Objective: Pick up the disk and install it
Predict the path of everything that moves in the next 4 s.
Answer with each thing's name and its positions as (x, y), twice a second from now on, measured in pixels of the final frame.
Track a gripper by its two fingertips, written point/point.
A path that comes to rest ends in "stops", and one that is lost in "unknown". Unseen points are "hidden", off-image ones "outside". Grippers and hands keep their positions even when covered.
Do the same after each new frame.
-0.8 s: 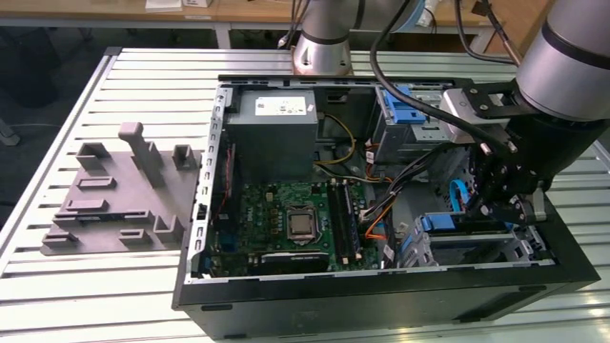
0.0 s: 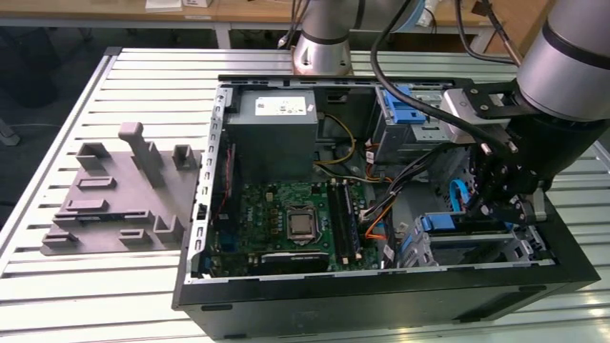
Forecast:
gripper: (475, 214)/(477, 218) (475, 215)/(477, 219) (474, 216)/(476, 220) (474, 216)/(476, 220) (474, 216)/(476, 220) (471, 209)/(479, 227) (472, 205)/(481, 228) (475, 201)/(485, 224) (478, 204)/(484, 217)

